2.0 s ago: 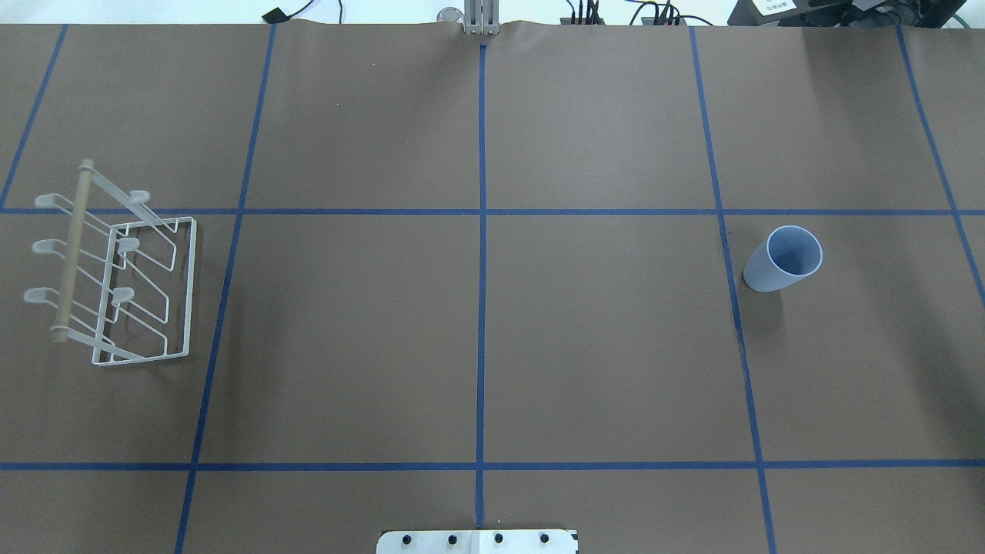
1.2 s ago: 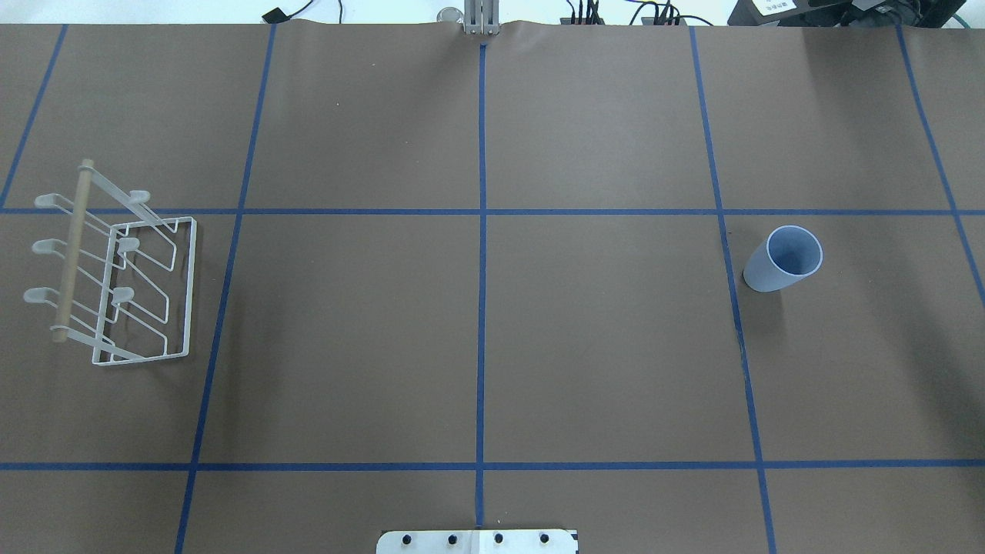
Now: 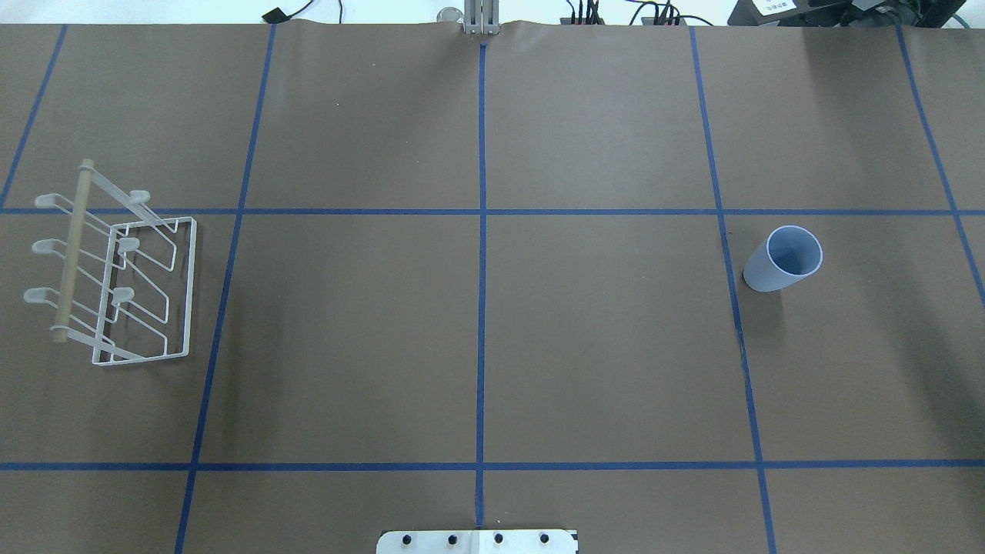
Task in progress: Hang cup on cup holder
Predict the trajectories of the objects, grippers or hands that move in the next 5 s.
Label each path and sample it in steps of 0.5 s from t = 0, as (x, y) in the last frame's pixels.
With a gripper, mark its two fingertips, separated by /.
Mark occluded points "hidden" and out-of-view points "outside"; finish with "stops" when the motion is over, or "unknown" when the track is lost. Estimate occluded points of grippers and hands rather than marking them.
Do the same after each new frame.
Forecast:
light blue cup: (783, 259) (783, 259) (783, 259) (783, 259) (783, 260) (765, 255) (720, 233) (651, 229) (576, 236) (517, 231) (481, 219)
robot's left gripper: outside outside outside outside outside outside outside outside (5, 141)/(41, 103) (134, 138)/(163, 77) (217, 172)/(245, 104)
robot's right gripper: outside (888, 227)/(938, 218) (810, 249)/(860, 239) (797, 261)/(846, 251) (800, 264)/(822, 261) (798, 261)/(801, 260) (754, 238)/(757, 239) (677, 240)/(680, 241) (598, 252)/(599, 253) (539, 253)/(541, 255) (498, 247)/(499, 250)

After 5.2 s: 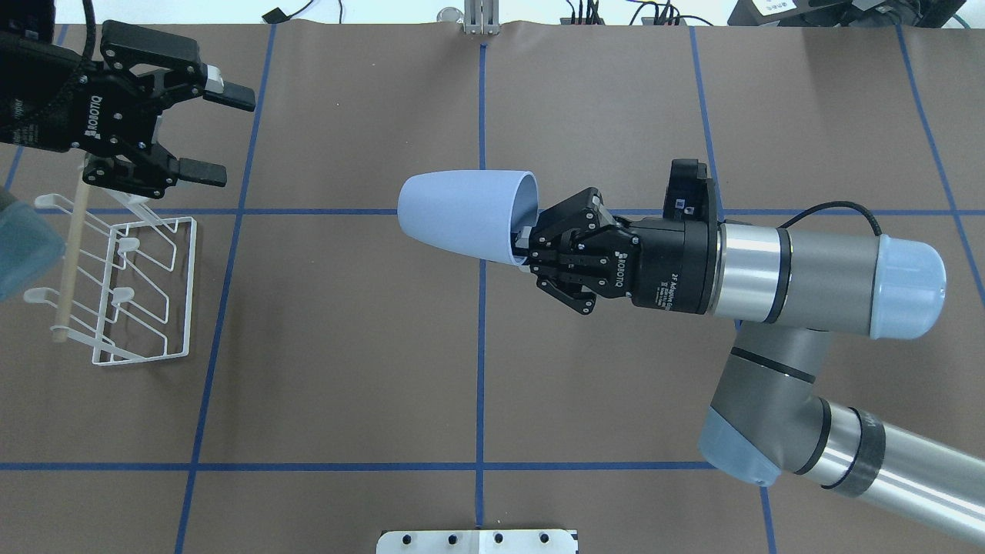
light blue cup: (469, 215) (451, 221) (432, 226) (418, 233) (412, 241) (403, 266) (397, 266) (391, 260) (386, 254) (387, 253) (381, 239)
robot's left gripper: (227, 173)/(251, 104) (269, 183)/(288, 104) (286, 207)/(303, 119) (295, 226)/(306, 121) (314, 259)/(325, 154) (312, 264)/(317, 151) (315, 270)/(321, 156) (325, 286)/(332, 173) (349, 297)/(357, 191) (359, 289)/(366, 202) (356, 287)/(363, 201)
robot's right gripper: (487, 245)/(488, 249) (446, 257)/(446, 261) (441, 261)/(441, 266) (436, 273)/(435, 278) (430, 280)/(429, 285) (422, 305)/(421, 310) (419, 310)/(418, 315) (410, 302)/(409, 307) (405, 295)/(404, 300) (407, 291)/(405, 302) (471, 248)/(451, 316)

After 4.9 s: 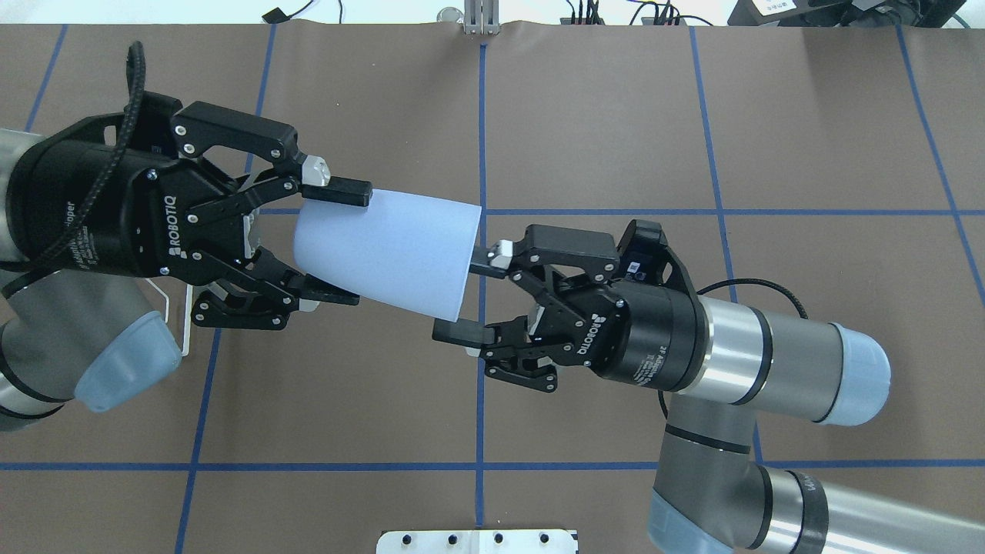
light blue cup: (389, 251) (346, 191) (295, 133) (183, 104) (117, 120) (101, 136) (120, 147) (139, 167) (137, 177) (136, 183) (133, 185)
white wire cup holder: (114, 271) (114, 271) (114, 271) (114, 271) (114, 271) (114, 271) (114, 271) (114, 271) (106, 283) stops
robot's left gripper: (357, 288)/(364, 202) (348, 256)/(355, 187) (268, 154)/(283, 107) (142, 108)/(176, 86) (55, 111)/(110, 114) (64, 119)/(119, 125) (84, 131)/(137, 135) (104, 153)/(156, 157) (106, 159)/(157, 164) stops
robot's right gripper: (446, 259)/(432, 319) (575, 203)/(547, 274) (650, 176)/(649, 215) (696, 157)/(719, 174) (755, 146)/(790, 145) (841, 156)/(882, 139) (863, 177)/(905, 161) stops

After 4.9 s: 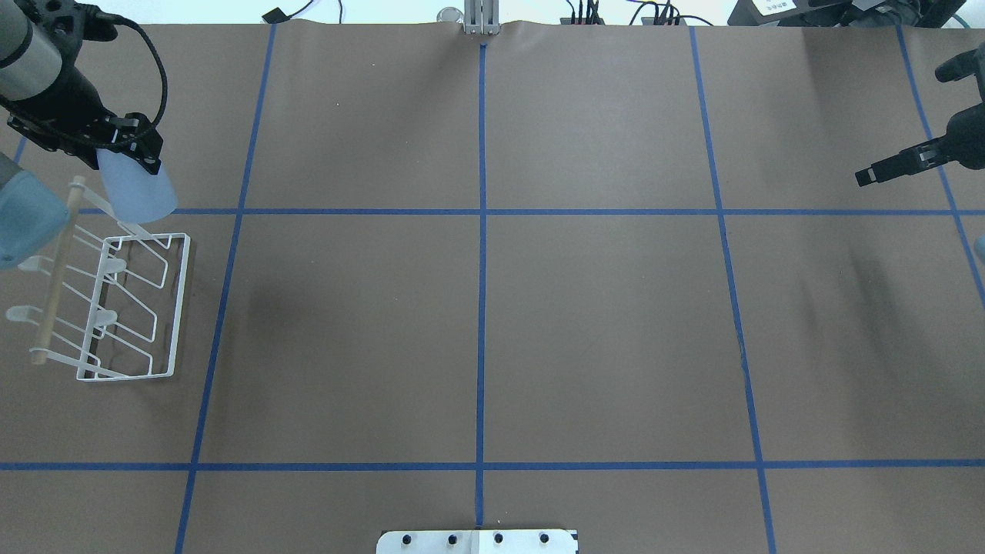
light blue cup: (137, 183) (119, 192) (112, 205) (121, 212) (147, 231) (153, 233) stops
robot's left gripper: (104, 163)/(155, 168) (83, 172)/(135, 178) (78, 184)/(130, 190) (91, 191)/(140, 197) (84, 188)/(149, 197) (17, 151)/(86, 165) outside outside outside outside outside
robot's right gripper: (858, 179)/(900, 164) (857, 178)/(899, 163) (858, 179)/(899, 164) (858, 180)/(900, 165) (858, 180)/(900, 165) (871, 168)/(914, 154) (937, 147)/outside outside outside outside outside

